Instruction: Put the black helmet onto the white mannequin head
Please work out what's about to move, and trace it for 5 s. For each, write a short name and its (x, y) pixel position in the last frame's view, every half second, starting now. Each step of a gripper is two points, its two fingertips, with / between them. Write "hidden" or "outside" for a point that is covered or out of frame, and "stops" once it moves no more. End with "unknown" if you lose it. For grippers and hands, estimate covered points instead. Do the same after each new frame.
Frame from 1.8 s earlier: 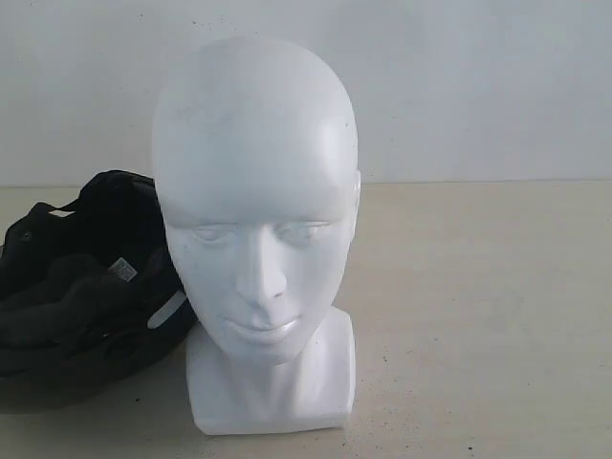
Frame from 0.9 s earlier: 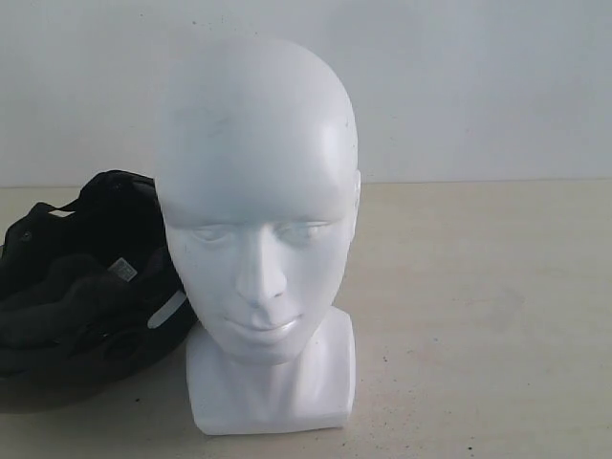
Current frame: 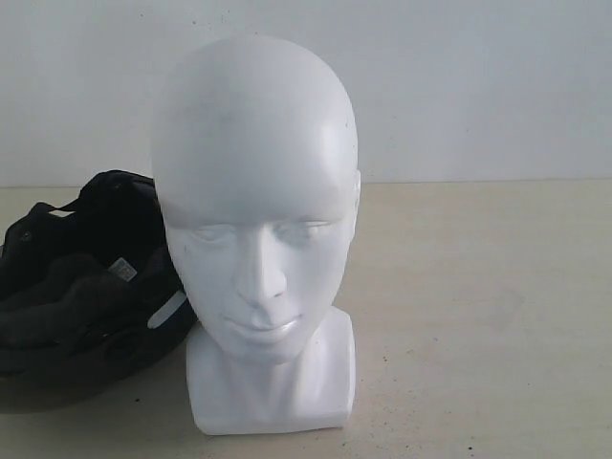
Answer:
black helmet with tinted visor: (84, 282) (84, 282) (84, 282) (84, 282) (84, 282) (84, 282) (84, 282) (71, 277) (33, 301) hidden hidden
left gripper: outside outside outside (48, 291)/(36, 352) (81, 298)/(80, 371) (96, 301)/(98, 384) (111, 308)/(118, 385) (110, 266)/(107, 330) (76, 268)/(81, 352) outside outside

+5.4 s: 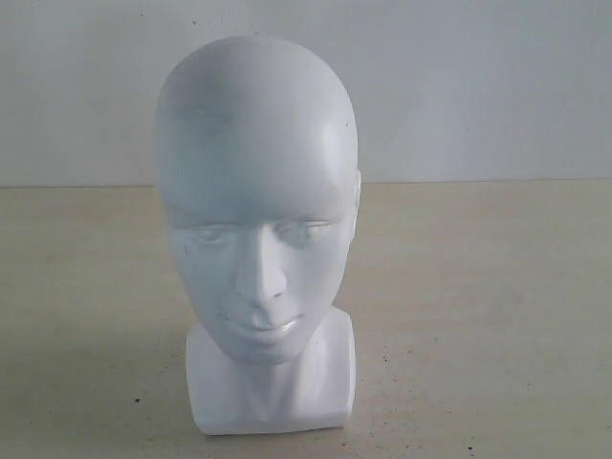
black helmet with tinted visor: hidden hidden hidden hidden hidden hidden hidden (316, 0) (337, 18) (346, 41) (343, 51)

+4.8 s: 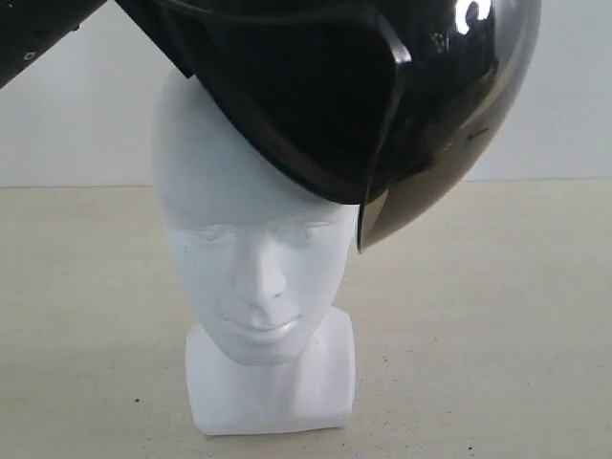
black helmet with tinted visor: (350, 55) (327, 45) (277, 40) (260, 40) (266, 46) (278, 71) (275, 89) (271, 115) (266, 129) (252, 137) (251, 139)
left gripper: outside outside outside outside outside (138, 0)/(168, 5) (131, 0)/(162, 12) (137, 0)/(163, 31) (145, 0)/(161, 50) (120, 17)/(143, 74) (120, 28)/(142, 85)

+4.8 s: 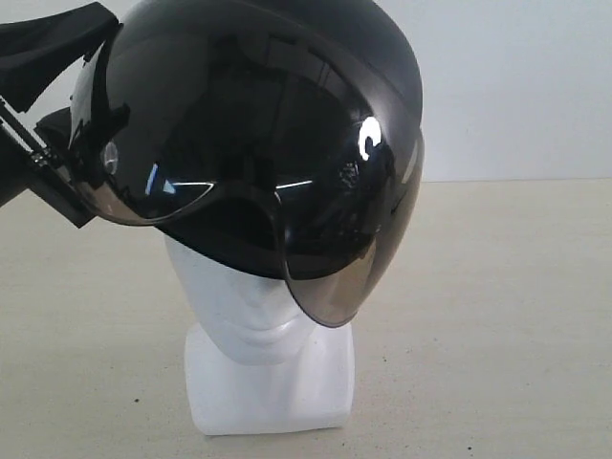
black helmet with tinted visor: (251, 137) (251, 143) (251, 147) (259, 134) (267, 121) (271, 116) stops
left gripper: (119, 19)/(142, 77) (121, 42)/(142, 98) (121, 51)/(142, 105) (121, 96)/(122, 151) (122, 142)/(103, 197) (94, 170)/(66, 221) (110, 206)/(75, 250) outside outside outside outside

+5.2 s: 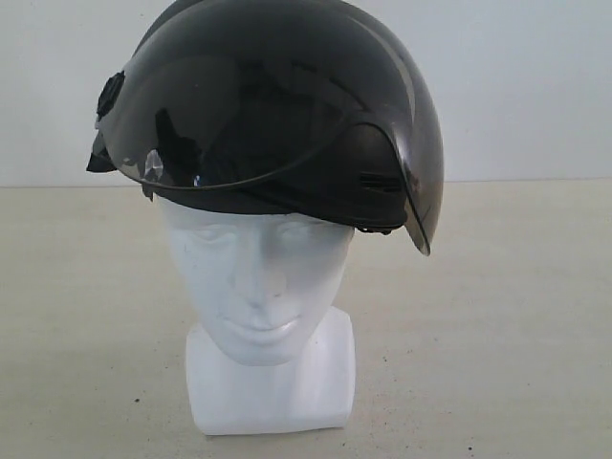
black helmet with tinted visor: (271, 116) (271, 116) (271, 116) (271, 116) (271, 116) (271, 116) (271, 116) (270, 115) (268, 111) (262, 107) (249, 105)
left gripper: outside outside outside outside outside outside outside (124, 12)/(117, 21) (116, 60)/(107, 78) (106, 100)/(96, 125) (93, 98)/(85, 127)
right gripper: outside outside outside outside outside outside (509, 146)/(509, 161) (436, 115)/(438, 132) (415, 85)/(421, 104) (393, 55)/(399, 76) (368, 27)/(366, 48)

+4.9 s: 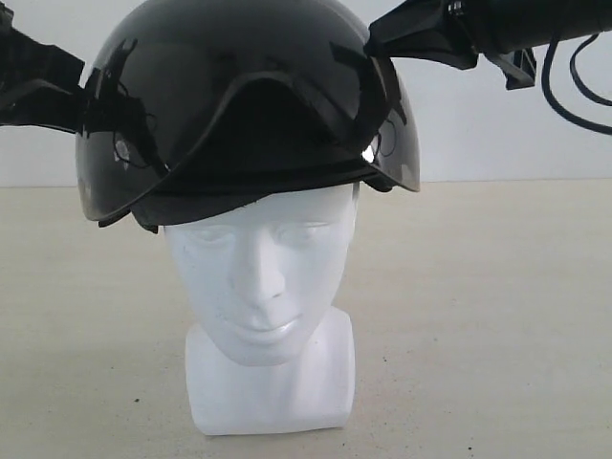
black helmet with tinted visor: (249, 105) (250, 105) (250, 105) (250, 105) (251, 107) (251, 118) (253, 125) (254, 139) (254, 156) (253, 160) (251, 164)
left gripper: (92, 101)/(84, 130) (98, 86)/(88, 113) (86, 4)/(78, 12) outside (128, 17)/(121, 29) (130, 29)/(122, 41) (129, 39)/(121, 56) (130, 63)/(123, 84) (133, 96)/(124, 118) (128, 105)/(121, 127) (127, 115)/(121, 140)
right gripper: (370, 31)/(367, 52) (360, 13)/(362, 35) (389, 29)/(393, 55) outside (323, 0)/(337, 4) (313, 3)/(325, 16) (313, 8)/(324, 25) (296, 28)/(305, 48) (288, 64)/(294, 85) (285, 71)/(291, 92) (309, 85)/(318, 107)

